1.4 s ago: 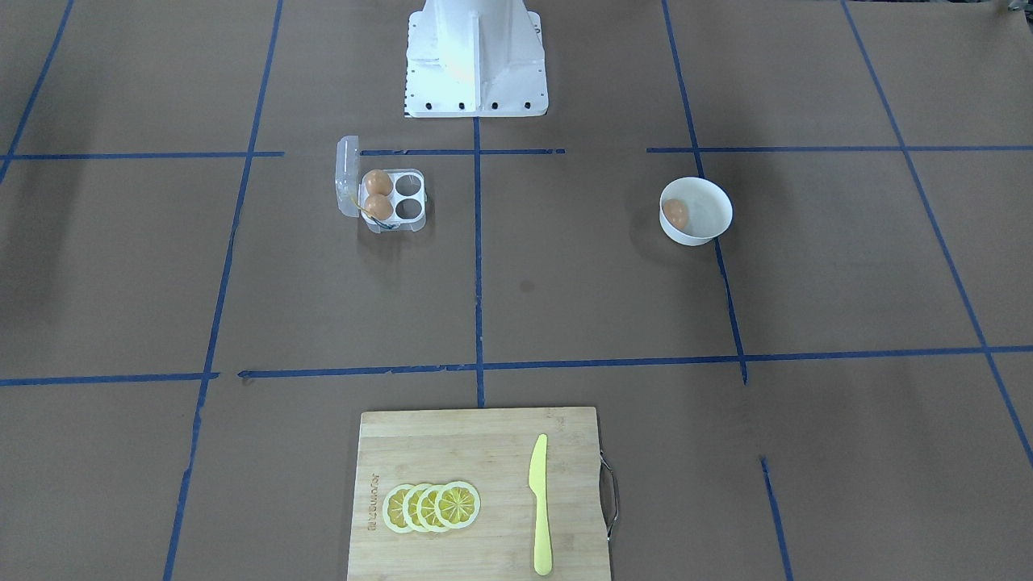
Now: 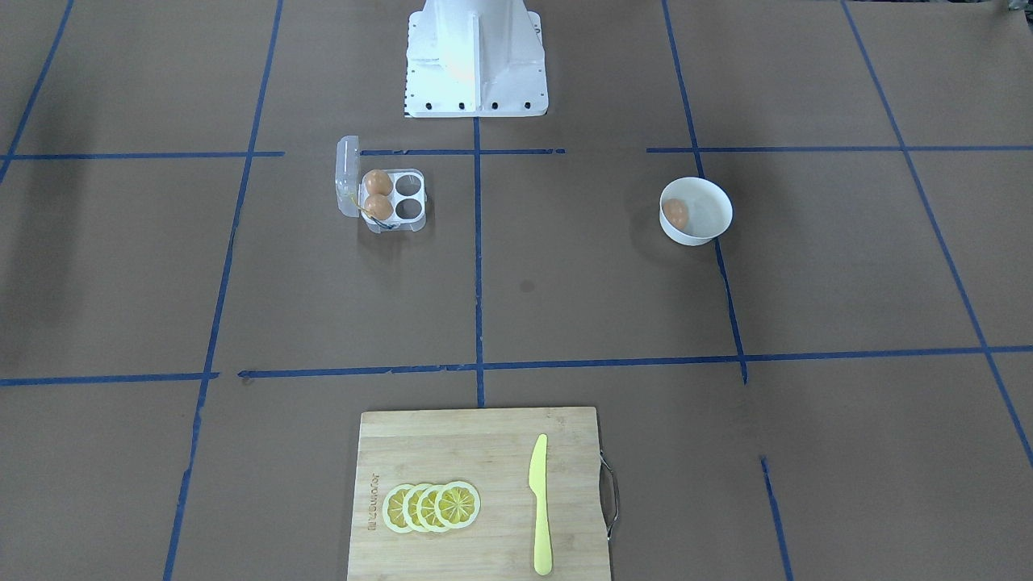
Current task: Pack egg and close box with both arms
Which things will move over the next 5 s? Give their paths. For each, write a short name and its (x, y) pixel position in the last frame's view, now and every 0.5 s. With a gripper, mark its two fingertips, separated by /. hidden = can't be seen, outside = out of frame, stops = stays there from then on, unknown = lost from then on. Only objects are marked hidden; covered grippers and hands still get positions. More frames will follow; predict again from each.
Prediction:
robot's left gripper: outside outside outside/(999, 212) (921, 246)/(860, 211) (809, 232)/(759, 209) (749, 224)/(709, 212) (714, 220)/(680, 213) (707, 227)/(674, 221) (695, 221)/(663, 215) (687, 215)/(654, 208) (686, 214)/(652, 206)

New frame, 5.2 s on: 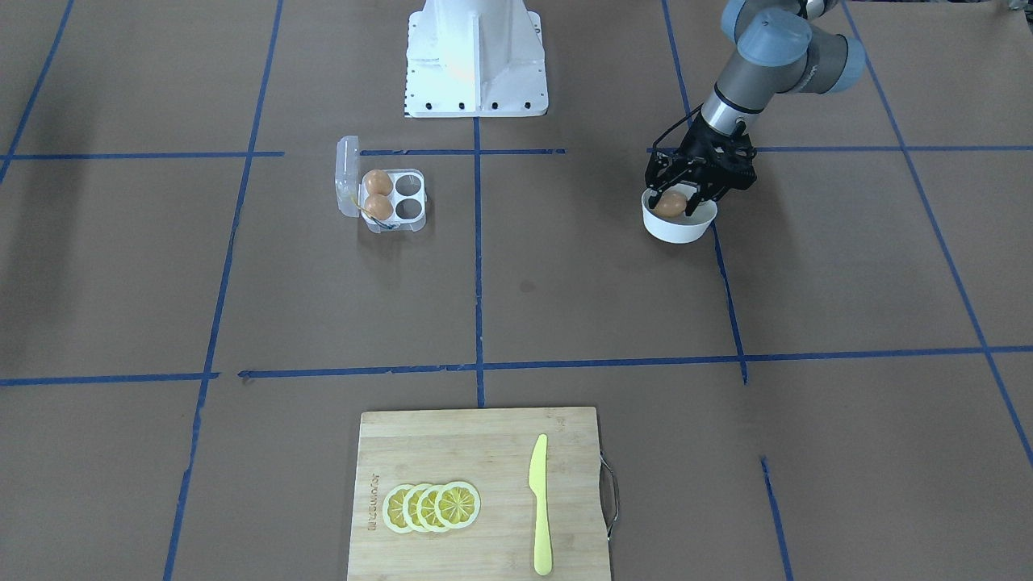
brown egg: (670, 203) (654, 198) (638, 193) (606, 186) (527, 177) (449, 170) (402, 173) (394, 179) (400, 178) stops
robot's left gripper: (685, 214)/(652, 206) (685, 213)/(653, 206) (687, 208)/(654, 197) (612, 203)/(580, 190) (503, 186)/(473, 171) (435, 182)/(406, 165) (405, 189)/(375, 174) (405, 191)/(372, 174) (416, 192)/(371, 165) (455, 197)/(408, 170) (591, 253)/(534, 227)

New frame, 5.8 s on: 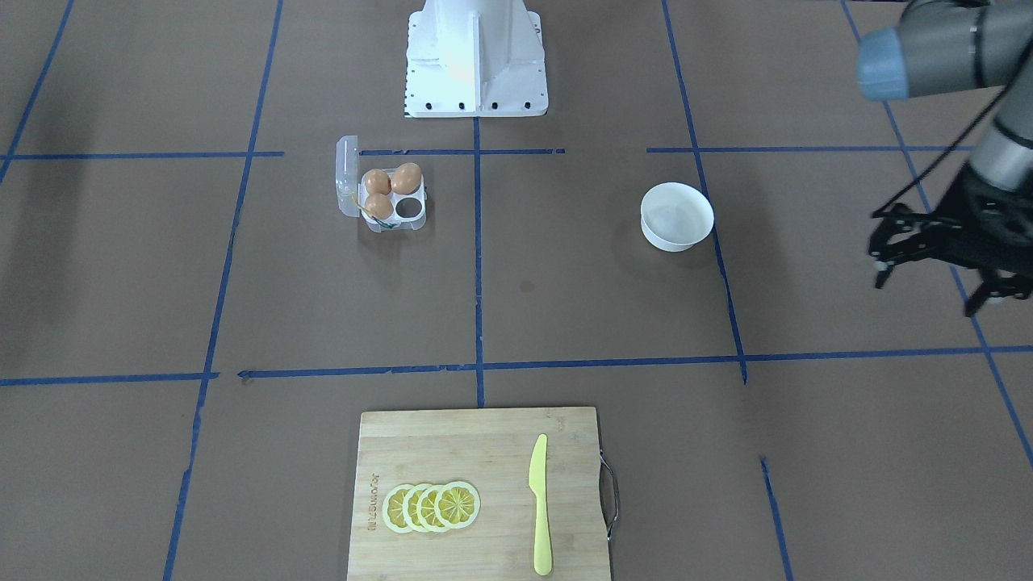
robot's left gripper: outside/(969, 276) outside outside outside outside outside outside outside stops
robot's right gripper: outside outside outside (110, 222)/(95, 224) (262, 216)/(262, 216) (371, 195)/(371, 195) (373, 188)/(373, 188) (282, 209)/(282, 209) (87, 232)/(87, 232) outside outside

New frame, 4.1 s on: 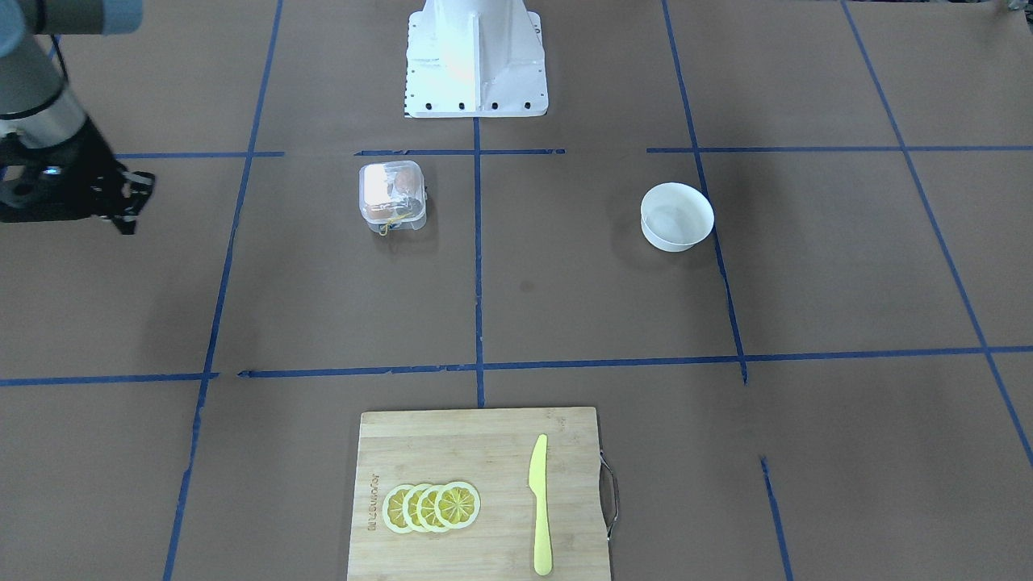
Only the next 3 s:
robot's right gripper: (28, 234)/(28, 234) outside outside outside outside stops

